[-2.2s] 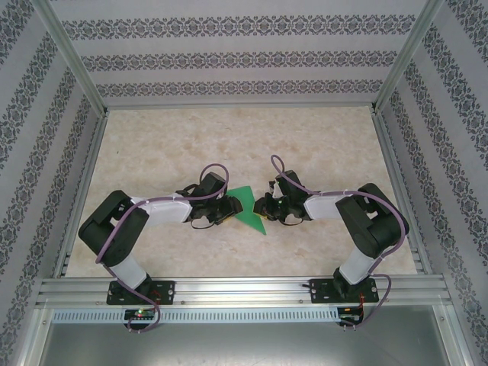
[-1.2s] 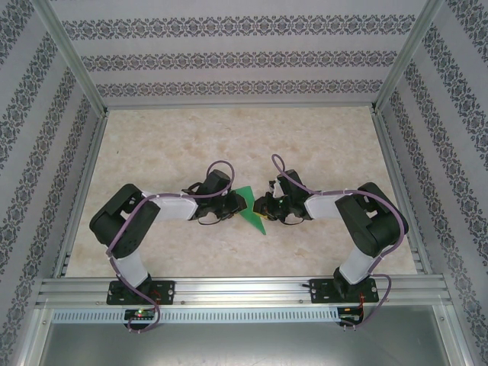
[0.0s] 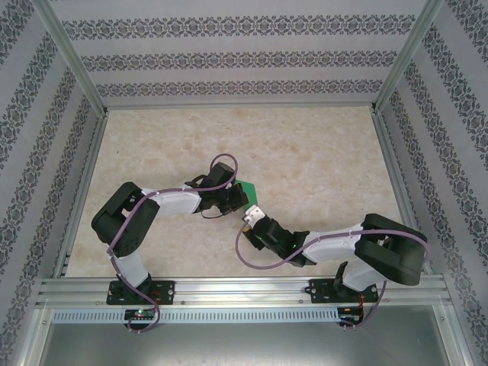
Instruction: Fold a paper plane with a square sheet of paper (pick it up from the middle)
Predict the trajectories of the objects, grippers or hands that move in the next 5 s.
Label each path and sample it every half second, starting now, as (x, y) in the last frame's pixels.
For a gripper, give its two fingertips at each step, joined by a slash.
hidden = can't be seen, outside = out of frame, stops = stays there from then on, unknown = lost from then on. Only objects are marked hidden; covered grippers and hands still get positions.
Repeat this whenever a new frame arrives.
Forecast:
robot's left gripper: (247, 203)/(247, 203) (246, 204)/(247, 203) (246, 204)/(247, 203) (240, 205)/(247, 200) (229, 190)/(240, 183) (232, 198)/(241, 192) (241, 201)/(247, 196) (248, 198)/(254, 193) stops
robot's right gripper: (247, 228)/(255, 221) (248, 221)/(253, 216) (250, 218)/(252, 217) (250, 216)/(250, 216) (249, 213)/(249, 213) (249, 210)/(249, 210) (249, 209)/(249, 209) (249, 208)/(249, 209) (251, 210)/(253, 211) (255, 215)/(255, 215) (256, 217)/(260, 219)

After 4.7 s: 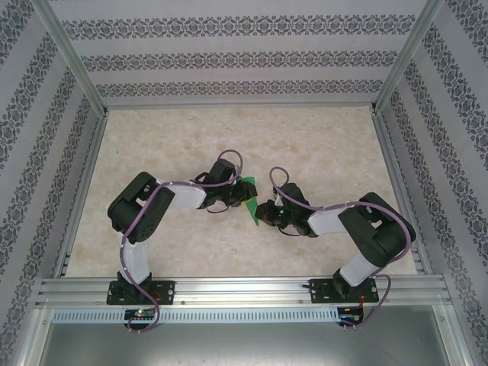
robot's right gripper: (254, 214)/(256, 215) (255, 217)/(260, 219) (254, 217)/(259, 218) (258, 218)/(259, 218) (259, 215)/(262, 216) (251, 213)/(251, 213) (254, 216)/(254, 216) (257, 221)/(257, 221) (258, 225)/(258, 225) (249, 209)/(249, 209) (250, 212)/(250, 212)

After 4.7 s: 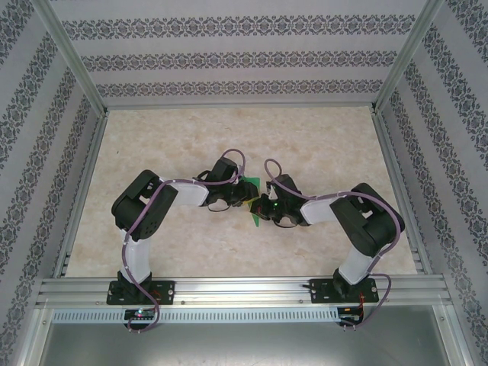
robot's left gripper: (252, 199)/(258, 196) (253, 197)/(259, 194) (253, 189)/(258, 186) (252, 190)/(257, 188) (248, 192)/(253, 189) (244, 194)/(250, 191) (243, 188)/(249, 185) (247, 190)/(253, 186) (253, 189)/(258, 186) (255, 190)/(261, 186) (257, 191)/(263, 187)
robot's right gripper: (250, 211)/(250, 211) (251, 212)/(251, 212) (254, 215)/(254, 215) (261, 218)/(261, 218) (257, 205)/(258, 206) (255, 204)/(256, 205) (247, 207)/(249, 208) (245, 209)/(247, 210) (252, 207)/(254, 208) (255, 211)/(257, 212) (255, 211)/(258, 212)

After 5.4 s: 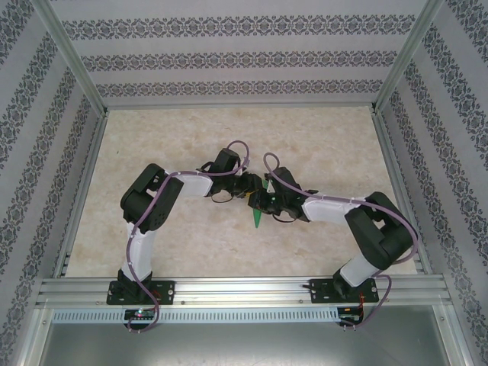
robot's left gripper: (257, 191)/(262, 188) (256, 190)/(262, 187) (257, 189)/(263, 185) (256, 188)/(263, 184) (252, 178)/(258, 174) (245, 164)/(252, 160) (234, 181)/(240, 178) (245, 195)/(249, 192) (250, 192)/(251, 192) (247, 186)/(248, 185) (240, 180)/(241, 179)
robot's right gripper: (249, 203)/(251, 204) (252, 211)/(252, 211) (254, 213)/(254, 213) (255, 213)/(255, 213) (255, 214)/(255, 214) (255, 215)/(255, 215) (251, 216)/(251, 216) stops

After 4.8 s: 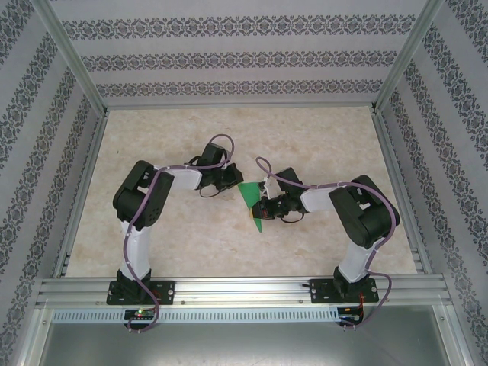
robot's left gripper: (241, 181)/(242, 180) (240, 173)/(241, 172) (244, 191)/(246, 190) (243, 193)/(244, 192) (248, 190)/(249, 189) (249, 193)/(250, 193) (237, 180)/(239, 180) (234, 166)/(236, 164) (252, 195)/(254, 194) stops
robot's right gripper: (250, 217)/(250, 217) (250, 217)/(250, 217) (251, 217)/(251, 217) (251, 217)/(251, 217) (251, 217)/(251, 217) (251, 217)/(251, 217) (251, 217)/(251, 217) (251, 217)/(251, 217) (251, 217)/(251, 217) (252, 217)/(252, 217) (258, 226)/(258, 226)

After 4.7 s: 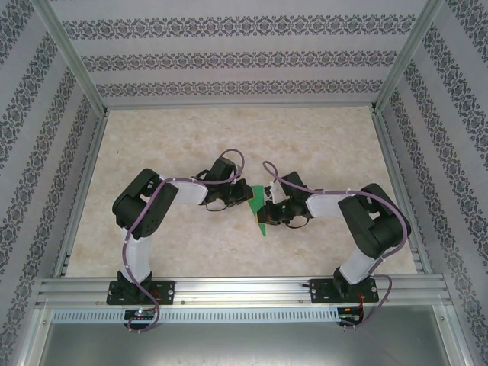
robot's left gripper: (251, 197)/(252, 197) (251, 198)/(253, 197) (251, 195)/(255, 193) (257, 204)/(259, 203) (257, 204)/(258, 203) (257, 204)/(258, 203) (257, 203)/(258, 203) (257, 203)/(258, 203) (257, 203)/(258, 203) (254, 201)/(259, 199) (236, 194)/(251, 190)
robot's right gripper: (256, 221)/(256, 221) (258, 226)/(258, 226) (254, 225)/(254, 225) (255, 224)/(255, 224) (258, 230)/(258, 230) (261, 233)/(261, 233) (262, 233)/(262, 233) (257, 220)/(258, 220) (263, 234)/(263, 234) (272, 218)/(276, 219) (289, 199)/(311, 205)

